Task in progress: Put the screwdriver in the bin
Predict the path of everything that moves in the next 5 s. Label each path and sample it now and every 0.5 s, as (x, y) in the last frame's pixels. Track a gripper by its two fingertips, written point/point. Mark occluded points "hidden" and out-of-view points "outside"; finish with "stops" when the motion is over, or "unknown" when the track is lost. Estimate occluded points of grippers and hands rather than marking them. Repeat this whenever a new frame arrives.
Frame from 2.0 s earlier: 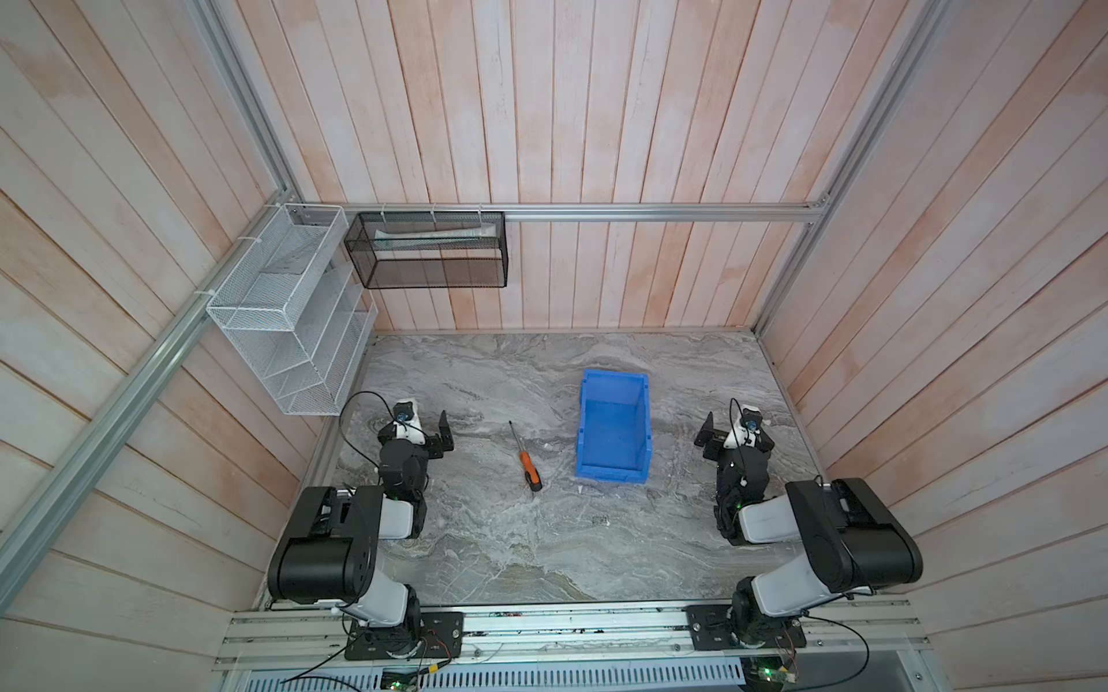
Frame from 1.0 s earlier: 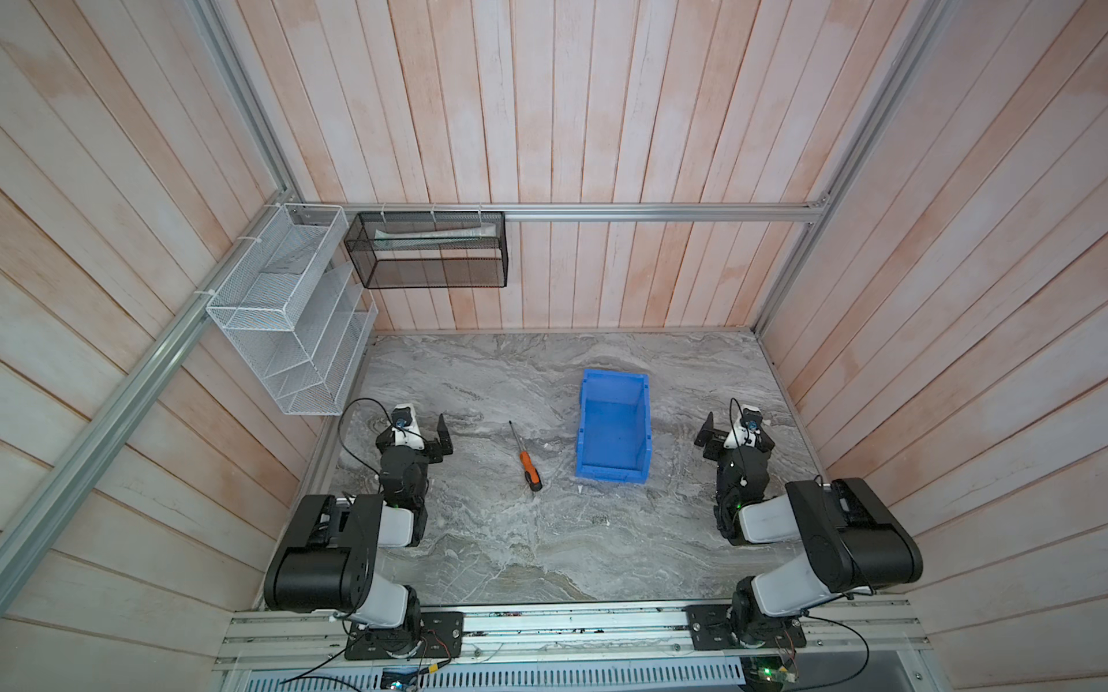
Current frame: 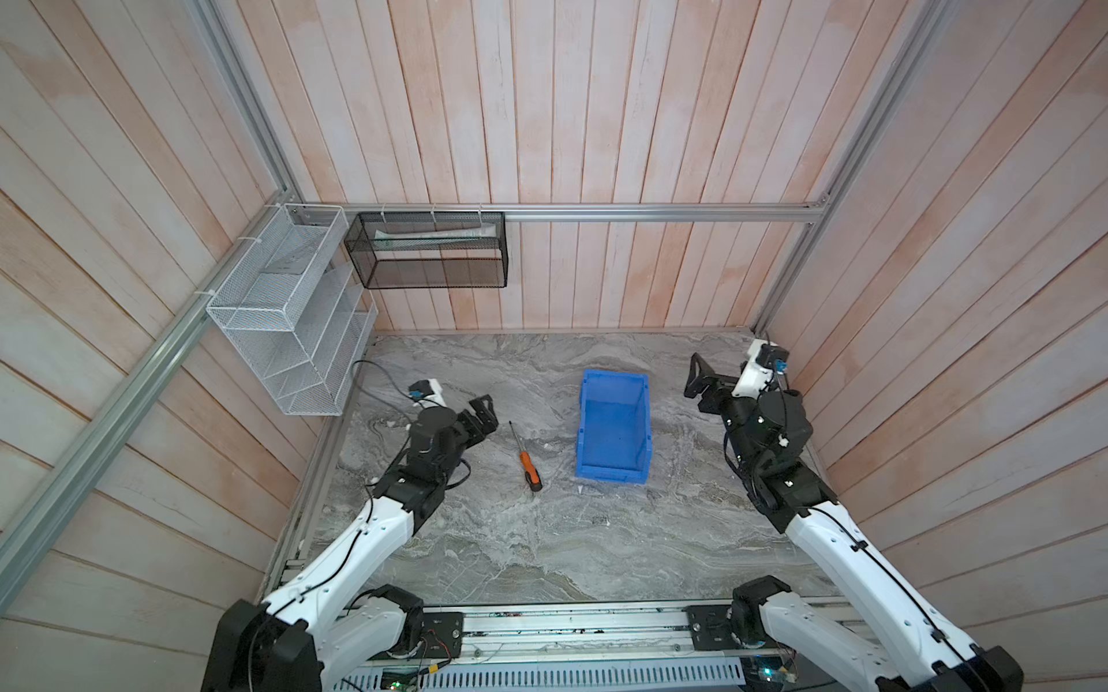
left gripper: (467, 401)/(490, 396) (523, 467)/(542, 484) (523, 471)/(545, 488) (525, 471)/(547, 483) (525, 471)/(547, 483) (525, 474)/(547, 484) (525, 476)/(544, 486) (526, 477)/(538, 484) (526, 472)/(537, 477) (548, 449)/(558, 454) (584, 435)/(595, 441)
right gripper: (696, 353)/(737, 368) (653, 382)/(679, 398) (648, 388)/(672, 401) (606, 420)/(623, 438) (604, 420)/(623, 437) (602, 419)/(621, 436) (604, 420)/(623, 439) (601, 419)/(620, 438) (601, 416)/(620, 435) (617, 410)/(636, 427) (639, 400)/(661, 414)

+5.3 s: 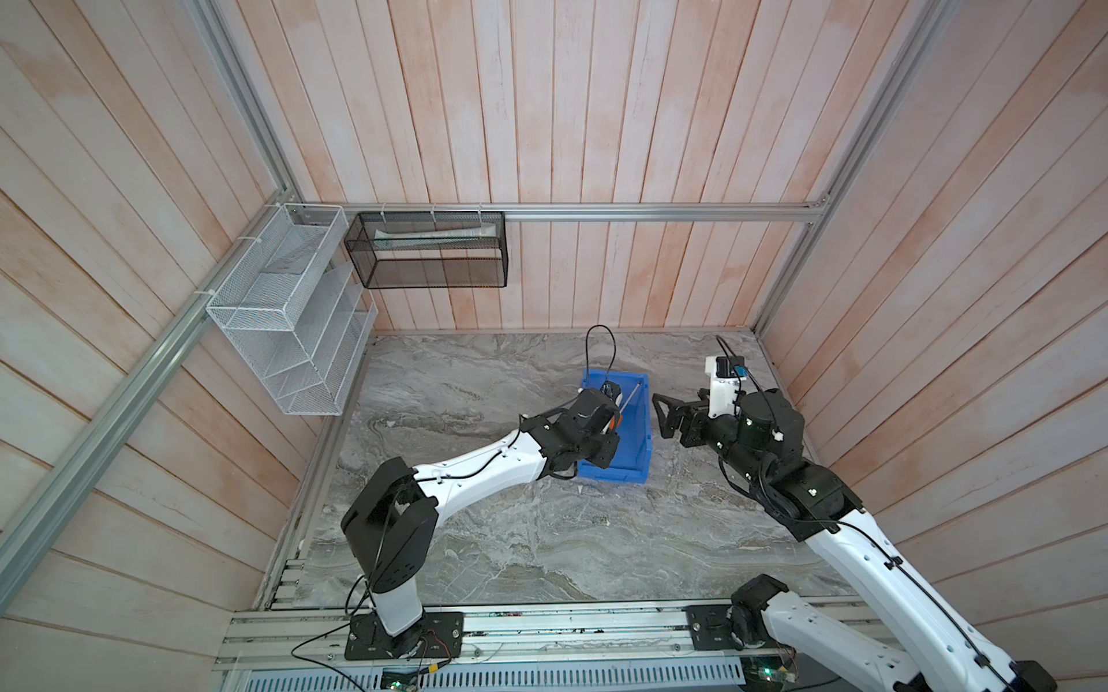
orange-handled screwdriver: (616, 419) hidden hidden hidden hidden (613, 441) stops
left gripper: (606, 427)/(616, 432) (611, 442)/(621, 447) (609, 445)/(619, 450) (604, 441)/(616, 446) (603, 432)/(625, 439) (592, 414)/(619, 420) (516, 388)/(548, 391) (406, 402)/(449, 392) (365, 451)/(414, 425) (378, 435)/(427, 419) (391, 426)/(438, 418)
right gripper: (653, 394)/(675, 407) (648, 395)/(670, 407) (649, 395)/(671, 407) (649, 396)/(672, 407) (650, 395)/(673, 407) (655, 393)/(680, 405) (683, 399)/(718, 413) (721, 419)/(766, 438) (733, 434)/(782, 461) (724, 430)/(775, 453) (713, 430)/(765, 446)

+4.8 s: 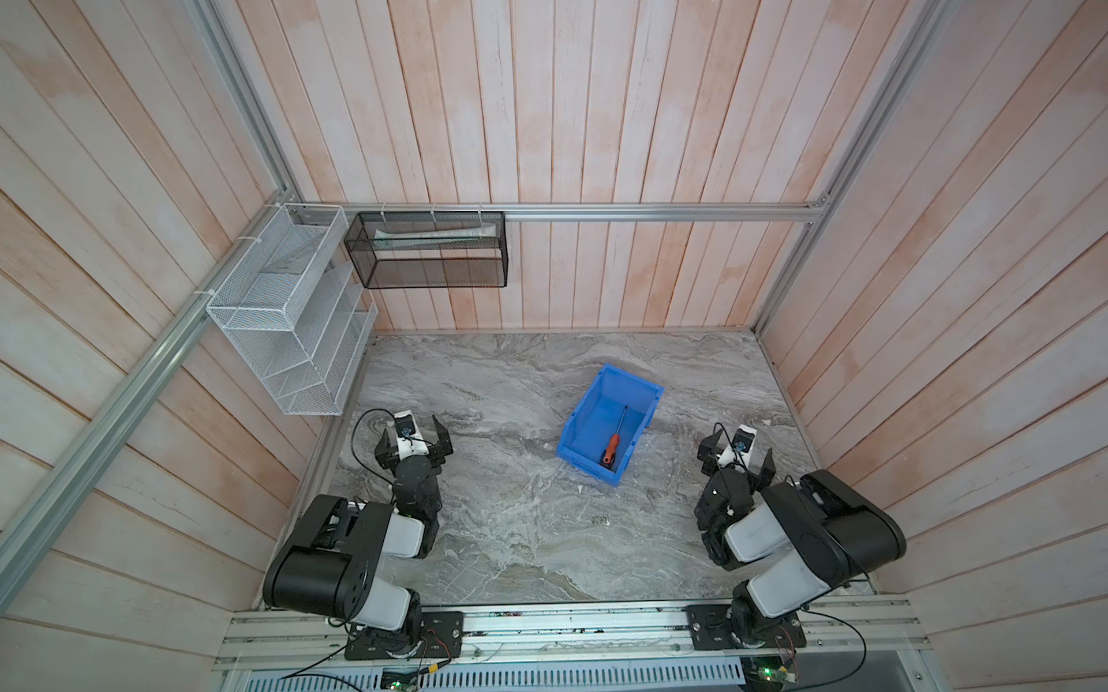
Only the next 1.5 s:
right gripper: (718, 427)/(770, 448) (711, 421)/(762, 434) (714, 409)/(764, 419) (715, 412)/(764, 420)

